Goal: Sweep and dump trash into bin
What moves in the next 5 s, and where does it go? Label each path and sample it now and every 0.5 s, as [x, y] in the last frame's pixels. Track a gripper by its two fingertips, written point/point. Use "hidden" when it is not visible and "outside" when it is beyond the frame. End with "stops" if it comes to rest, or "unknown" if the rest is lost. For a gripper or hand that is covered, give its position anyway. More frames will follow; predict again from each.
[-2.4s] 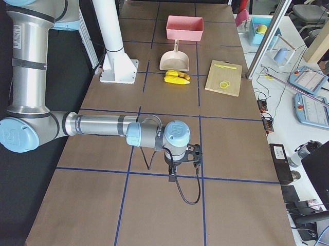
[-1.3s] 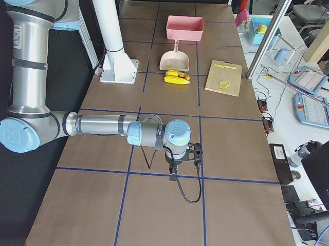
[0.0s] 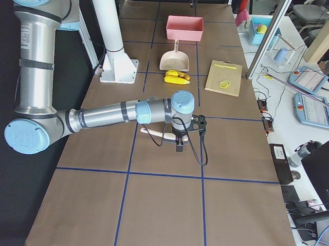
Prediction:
beige hand brush with dark bristles: [167, 136] [167, 136] [167, 136] [167, 136] [167, 137] [167, 138] [167, 134] [168, 126] [170, 118] [172, 109] [174, 100]
robot's left gripper: [195, 5]/[191, 8] [194, 11]/[190, 14] [193, 13]/[188, 16] [194, 14]/[189, 17] [194, 14]/[189, 17] [194, 14]/[189, 17] [195, 14]/[189, 17] [192, 21]/[184, 23] [187, 28]/[177, 27] [184, 34]/[174, 34] [181, 41]/[170, 40]
robot's right gripper: [179, 133]/[179, 150] [176, 118]/[174, 132] [164, 120]/[161, 133] [157, 126]/[154, 139] [156, 129]/[153, 141] [155, 133]/[153, 140] [155, 131]/[154, 135] [156, 122]/[155, 125] [158, 115]/[158, 119] [161, 104]/[161, 108] [165, 92]/[164, 95]

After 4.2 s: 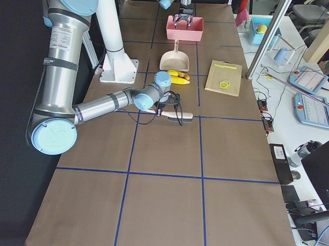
beige hand brush with dark bristles: [171, 115] [173, 106] [175, 97] [176, 90] [176, 90] [175, 89] [174, 87] [172, 85] [170, 83] stops
robot's left gripper: [186, 30]/[175, 30] [183, 36]/[173, 36] [181, 44]/[170, 43] [183, 46]/[173, 45] [181, 48]/[171, 46] [179, 49]/[170, 48] [180, 49]/[175, 49] [180, 48]/[176, 48] [178, 46]/[175, 46] [176, 48]/[172, 48] [176, 49]/[172, 49]
robot's right gripper: [159, 113]/[159, 116] [163, 99]/[162, 102] [165, 90]/[164, 93] [164, 88]/[164, 91] [164, 88]/[163, 91] [164, 87]/[163, 90] [163, 86]/[162, 89] [162, 85]/[162, 88] [159, 82]/[159, 84] stops

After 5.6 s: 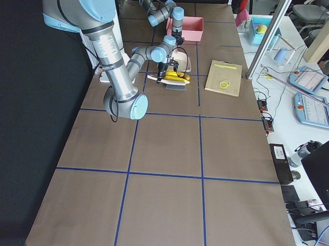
beige hand brush with dark bristles: [168, 82] [169, 76] [169, 71] [169, 67] [169, 65] [169, 63] [169, 63] [168, 63] [168, 63] [170, 65] [172, 66]
yellow toy corn cob: [177, 79] [177, 74] [177, 68] [177, 66] [177, 67] [177, 67] [177, 68] [177, 68] stops
small yellow toy vegetable: [172, 73] [171, 68] [171, 63] stops
brown toy ginger root: [184, 76] [184, 71] [184, 66] stops
robot's right gripper: [158, 81]/[157, 84] [159, 75]/[159, 77] [159, 69]/[158, 71] [158, 65]/[158, 68] [158, 64]/[158, 66] [158, 63]/[158, 66] [158, 62]/[158, 65] [157, 63]/[156, 65] [157, 63]/[156, 65] [157, 65]/[157, 67] [161, 67]/[160, 69]

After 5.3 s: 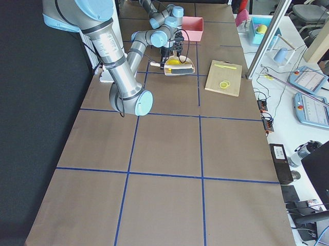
beige hand brush with dark bristles: [174, 67] [173, 75] [172, 82] [171, 90] [170, 98] [169, 104] [167, 109] [166, 111] stops
beige dustpan: [179, 63] [184, 53] [188, 44] [193, 34] [195, 23] [194, 14] [193, 6] [193, 5] [193, 4] [191, 3] [190, 1]
yellow toy corn cob: [180, 68] [185, 58] [190, 47] [195, 37] [197, 25] [196, 16] [195, 8] [195, 7] [194, 8] hidden hidden
small yellow toy vegetable: [173, 62] [178, 52] [182, 43] [187, 33] [188, 21] [188, 13] [188, 5] [188, 3] [188, 4] [190, 14] [192, 24]
brown toy ginger root: [186, 65] hidden hidden hidden hidden hidden hidden hidden [199, 3] [198, 14] [197, 26]
robot's left gripper: [175, 55]/[171, 55] [178, 51]/[174, 51] [181, 43]/[178, 43] [184, 29]/[181, 29] [186, 17]/[183, 18] [187, 7]/[184, 7] outside/[184, 0] outside outside outside outside
robot's right gripper: [162, 68]/[161, 70] [160, 74]/[159, 76] [158, 81]/[158, 84] [158, 90]/[158, 93] [157, 100]/[157, 103] [157, 104]/[157, 106] [154, 109]/[154, 112] [152, 113]/[152, 116] stops

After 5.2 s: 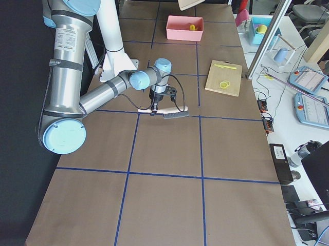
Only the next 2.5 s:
beige hand brush with dark bristles: [166, 112] [165, 114] [165, 117] [165, 121] [166, 131] [167, 138]
beige dustpan: [190, 1] [191, 2] [192, 4] [192, 7] [189, 15] [187, 20]
robot's left gripper: outside outside outside outside [181, 4]/[178, 5] [180, 10]/[176, 11]
robot's right gripper: [152, 113]/[152, 116] [152, 113]/[152, 116] [151, 115]/[151, 118] [151, 122]/[151, 126] [152, 133]/[152, 136] [153, 136]/[153, 140]

